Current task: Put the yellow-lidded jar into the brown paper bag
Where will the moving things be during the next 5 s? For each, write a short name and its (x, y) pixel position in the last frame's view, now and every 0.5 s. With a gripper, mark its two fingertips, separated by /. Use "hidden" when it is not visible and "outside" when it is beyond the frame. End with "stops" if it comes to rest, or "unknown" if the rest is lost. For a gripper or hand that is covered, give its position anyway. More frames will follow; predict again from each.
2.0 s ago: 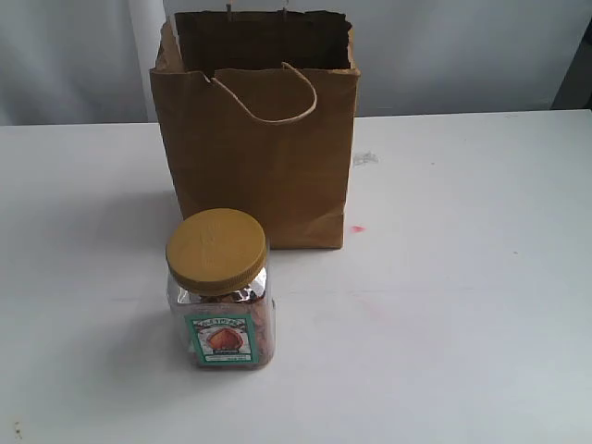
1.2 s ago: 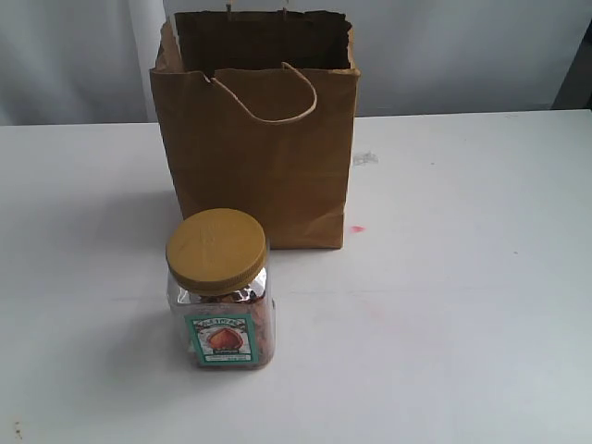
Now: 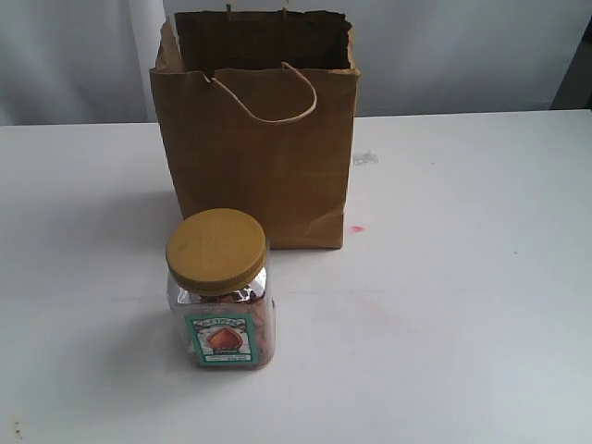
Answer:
robot's right gripper: outside (428, 151)/(428, 151) (226, 157)/(226, 157) (201, 218)/(201, 218) (185, 227)/(217, 210) (152, 216)/(266, 175) (156, 202)/(268, 174) (153, 224)/(260, 195) (160, 250)/(259, 216) (160, 262)/(260, 231) (173, 266)/(264, 238)

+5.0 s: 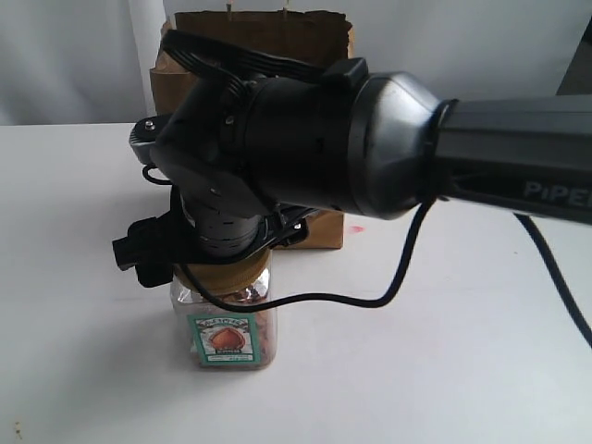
yellow-lidded jar: (223, 290) (189, 203) (155, 116) hidden hidden (231, 11) (257, 78) hidden hidden hidden hidden
robot's right gripper: (173, 266)/(264, 238) (143, 242)/(245, 206) (64, 23)/(221, 16) outside outside outside (214, 22)/(295, 11) (223, 91)/(294, 76) (235, 116)/(302, 103) (231, 125)/(296, 114) (229, 126)/(294, 114)

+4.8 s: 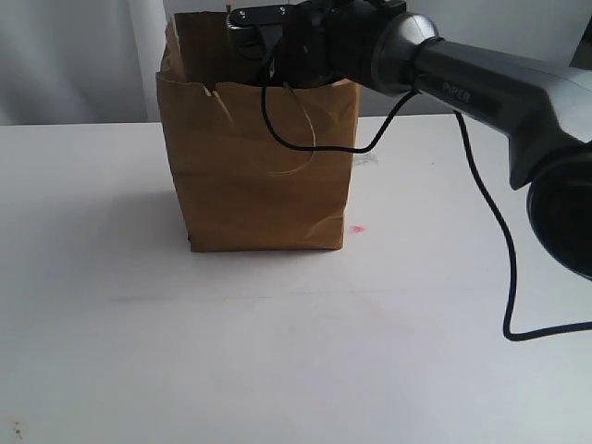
robot's right gripper: (229, 126)/(294, 114) (229, 126)/(294, 114) (226, 129)/(297, 116) (226, 130)/(297, 117) (207, 37)/(265, 32) outside (367, 215)/(367, 215) (443, 442)/(443, 442) (449, 426)/(449, 426) outside outside

